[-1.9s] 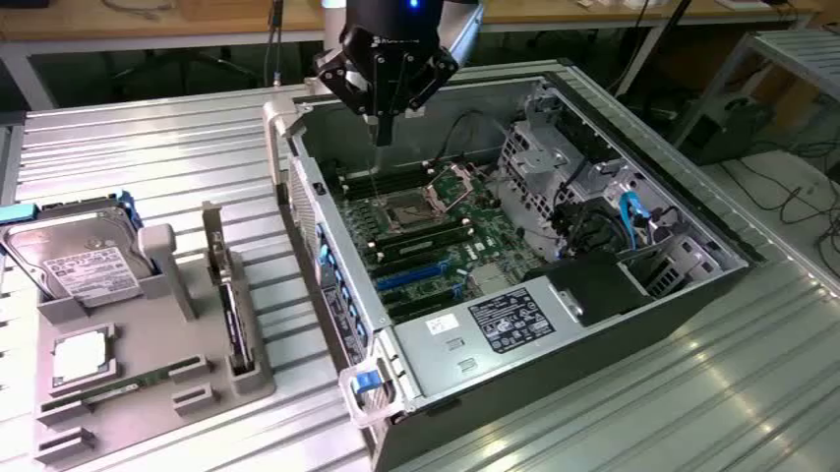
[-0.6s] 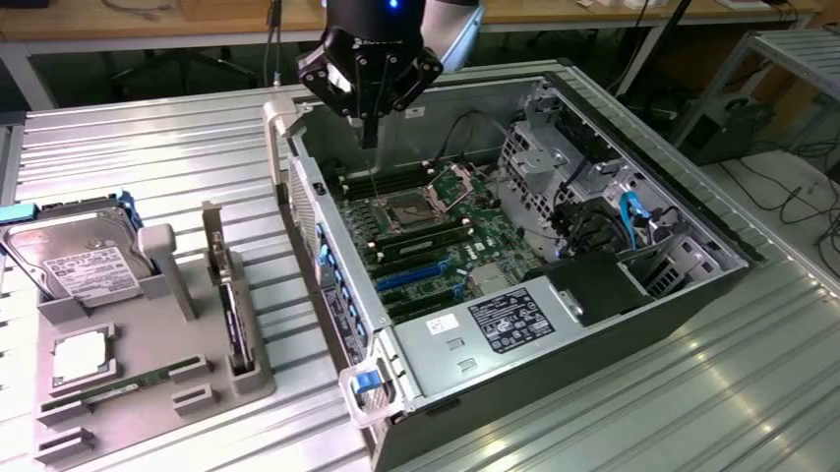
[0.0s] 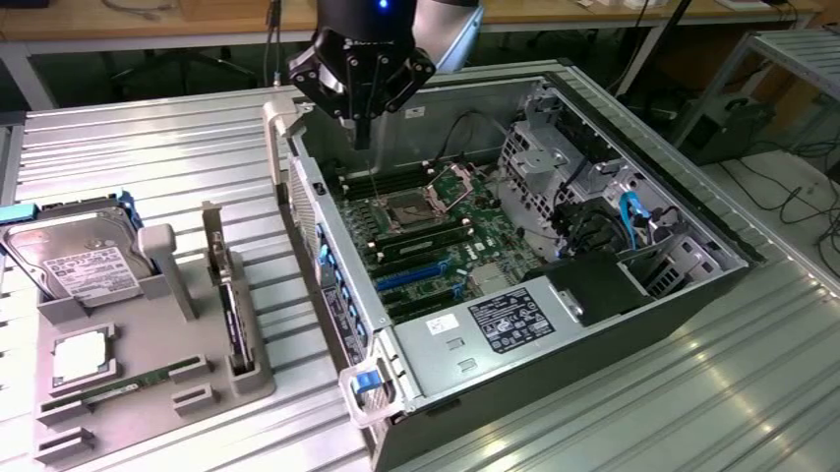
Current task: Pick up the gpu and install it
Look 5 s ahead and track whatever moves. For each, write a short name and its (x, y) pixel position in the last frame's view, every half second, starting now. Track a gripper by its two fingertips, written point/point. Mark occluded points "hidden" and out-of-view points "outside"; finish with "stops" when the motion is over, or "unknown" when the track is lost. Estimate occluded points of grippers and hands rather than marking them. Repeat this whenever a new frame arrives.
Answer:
gripper: (361, 143)/(361, 143) (357, 143)/(356, 143) (353, 144)/(352, 144) (349, 145)/(348, 145) (345, 145)/(344, 145) (341, 146)/(340, 146) (336, 147)/(336, 147) (332, 148)/(331, 148) (327, 148)/(327, 148) (321, 149)/(320, 149) (314, 151)/(314, 151)

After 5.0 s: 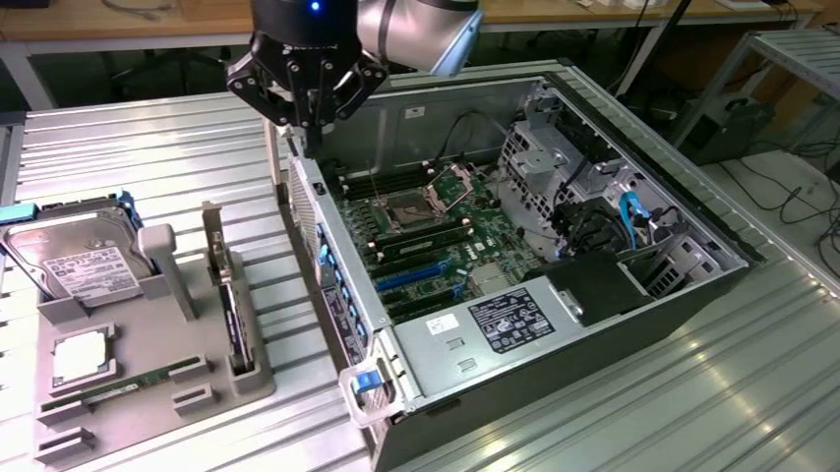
gripper: (314, 151)/(314, 151) (309, 152)/(308, 152) (302, 153)/(302, 153) (296, 155)/(295, 155) (290, 156)/(290, 156) (285, 157)/(284, 157) (279, 158)/(279, 158) (273, 160)/(272, 160) (267, 161)/(266, 161) (259, 163)/(259, 163) (252, 164)/(251, 164)

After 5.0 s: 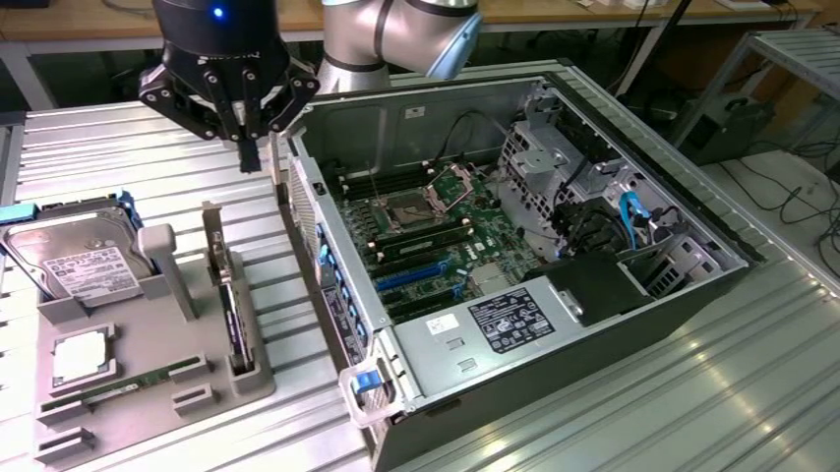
gripper: (252, 164)/(251, 164) (245, 166)/(244, 166) (237, 168)/(236, 168) (228, 171)/(227, 171) (218, 174)/(218, 174) (206, 178)/(206, 178) (195, 182)/(195, 182) (186, 185)/(186, 185) (179, 189)/(178, 190) (181, 201)/(180, 201) (181, 213)/(180, 213)

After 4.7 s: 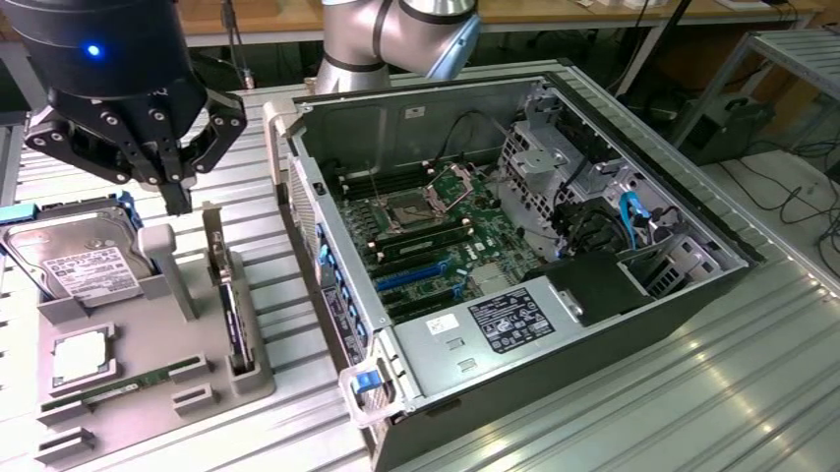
gripper: (182, 207)/(181, 207) (180, 215)/(179, 215) (180, 217)/(179, 217) (180, 217)/(179, 217) (192, 216)/(191, 216) (197, 216)/(196, 216) (197, 216)/(196, 216) (197, 216)/(196, 216) (206, 215)/(187, 218) (222, 211)/(169, 220) (235, 205)/(152, 219)

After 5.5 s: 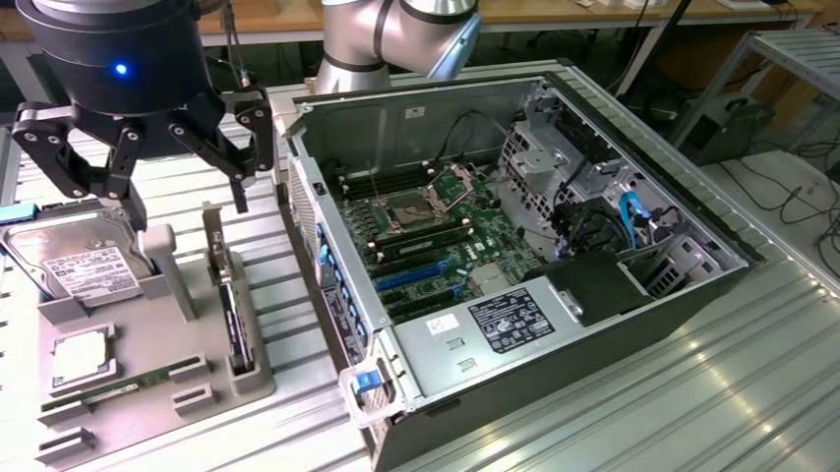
gripper: (238, 206)/(146, 221) (237, 210)/(146, 225) (238, 212)/(148, 229) (239, 215)/(150, 233) (239, 218)/(151, 237) (240, 222)/(153, 242) (242, 231)/(158, 251) (244, 237)/(161, 257) (245, 244)/(164, 264) (247, 250)/(167, 270) (248, 256)/(170, 277)

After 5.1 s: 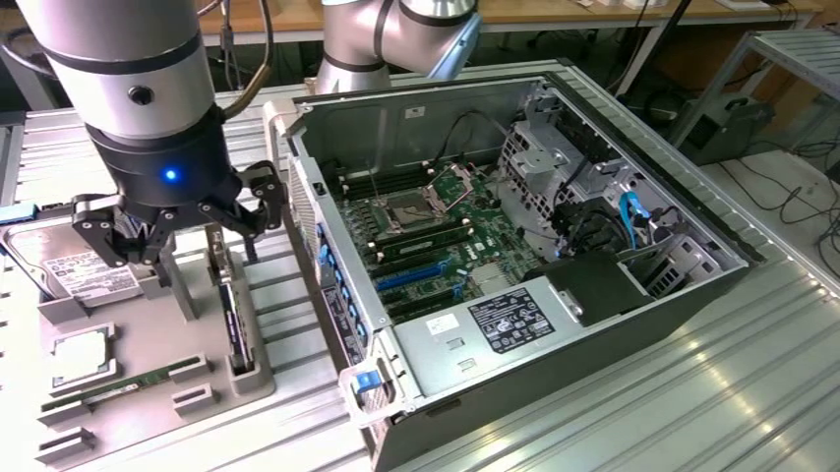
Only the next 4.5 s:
gripper: (248, 257)/(171, 278) (250, 263)/(174, 284) (250, 265)/(175, 285) (250, 265)/(176, 285) (251, 267)/(177, 287) (252, 272)/(180, 292) (253, 277)/(182, 297) (254, 281)/(184, 301) (255, 285)/(186, 305) (256, 288)/(188, 308)

